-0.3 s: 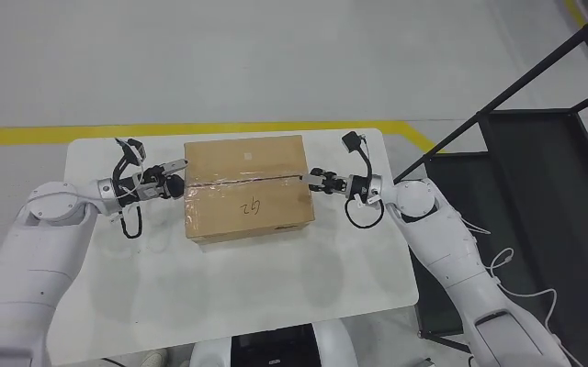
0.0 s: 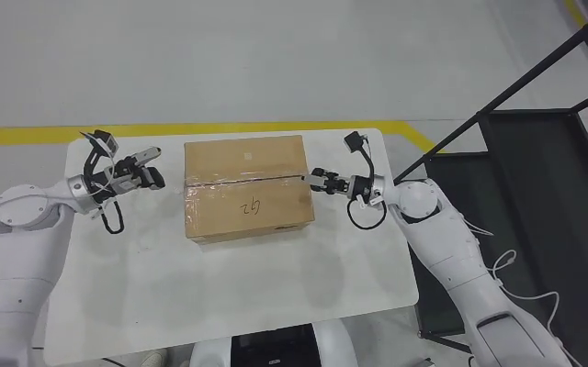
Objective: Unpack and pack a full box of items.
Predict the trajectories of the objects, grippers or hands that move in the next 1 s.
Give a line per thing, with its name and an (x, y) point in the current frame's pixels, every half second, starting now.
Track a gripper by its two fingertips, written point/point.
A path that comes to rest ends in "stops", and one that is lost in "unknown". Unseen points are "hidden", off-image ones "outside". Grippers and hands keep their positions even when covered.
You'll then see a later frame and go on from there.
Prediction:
robot's left gripper: (166, 175)/(157, 149) (154, 163)/(140, 141) (154, 163)/(140, 140)
robot's right gripper: (304, 179)/(310, 178) (335, 167)/(339, 158) (336, 168)/(340, 159)

